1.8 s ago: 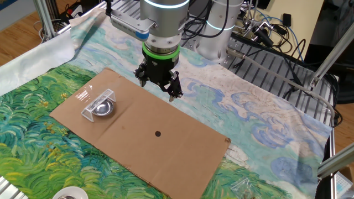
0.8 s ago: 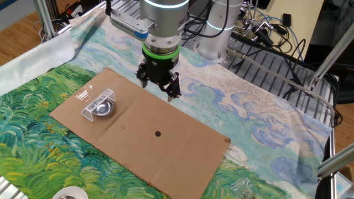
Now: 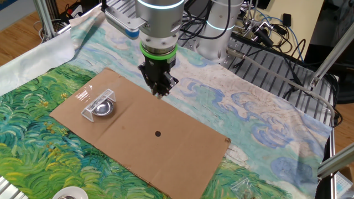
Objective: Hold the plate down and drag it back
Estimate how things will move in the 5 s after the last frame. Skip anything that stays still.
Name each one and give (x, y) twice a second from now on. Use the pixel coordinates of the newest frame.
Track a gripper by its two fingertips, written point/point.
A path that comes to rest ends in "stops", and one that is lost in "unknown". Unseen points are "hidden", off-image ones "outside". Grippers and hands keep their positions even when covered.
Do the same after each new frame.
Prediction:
gripper: (160, 95)/(156, 92) (158, 95)/(158, 95) (158, 99)/(158, 99) (156, 107)/(156, 107) (153, 112)/(153, 112) (148, 119)/(148, 119) (142, 121)/(142, 121) (136, 123)/(136, 123) (131, 123)/(131, 123) (128, 122)/(128, 122) (127, 121)/(127, 121)

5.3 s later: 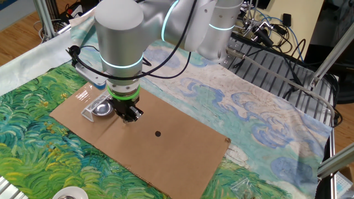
gripper: (127, 121)/(127, 121) (127, 121)/(127, 121) (127, 121)/(127, 121) (128, 120)/(128, 120) (127, 121)/(127, 121) (128, 121)/(127, 120) (129, 122)/(121, 116) (131, 124)/(115, 111) stops

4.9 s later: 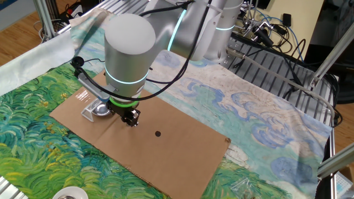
gripper: (128, 123)/(115, 113) (128, 123)/(115, 113) (124, 120)/(119, 116) (119, 117)/(119, 117) (116, 116)/(116, 116) (114, 116)/(114, 116) (111, 115)/(111, 115) (110, 115)/(110, 115) (107, 115)/(107, 115) stops

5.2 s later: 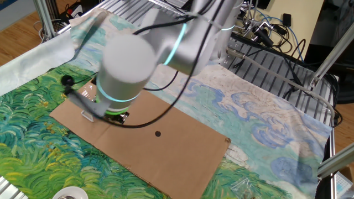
gripper: (107, 115)/(107, 115) (107, 117)/(107, 117) (106, 112)/(106, 112) (108, 111)/(108, 111) (108, 108)/(108, 108) (107, 107)/(107, 107) (107, 107)/(107, 107) (107, 107)/(107, 107) (107, 106)/(107, 106) (108, 107)/(108, 107) (111, 107)/(111, 107)

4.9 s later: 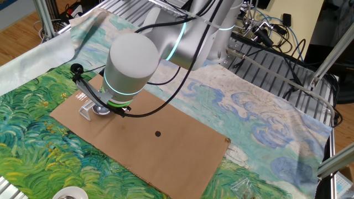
small round metal plate: (102, 107) (105, 108) (106, 109) (106, 109) (106, 109) (108, 109) (112, 111) (120, 113) (127, 115) (133, 116) (138, 118)
gripper: (111, 107)/(111, 107) (114, 108)/(114, 108) (114, 107)/(114, 107) (112, 107)/(112, 107) (113, 109)/(113, 109) (115, 110)/(115, 110) (120, 112)/(120, 112) (126, 114)/(126, 114) (134, 117)/(134, 117) (141, 118)/(141, 118) (146, 119)/(146, 119)

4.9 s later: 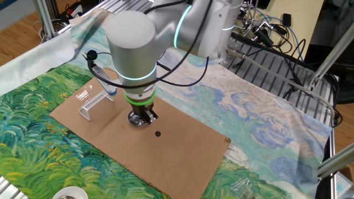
gripper: (144, 119)/(144, 119) (147, 120)/(147, 120) (147, 120)/(147, 120) (143, 115)/(143, 115) (143, 116)/(143, 116) (142, 119)/(142, 119) (143, 122)/(143, 122) (144, 122)/(144, 122) (144, 121)/(144, 121) (144, 122)/(144, 122) (147, 126)/(147, 126)

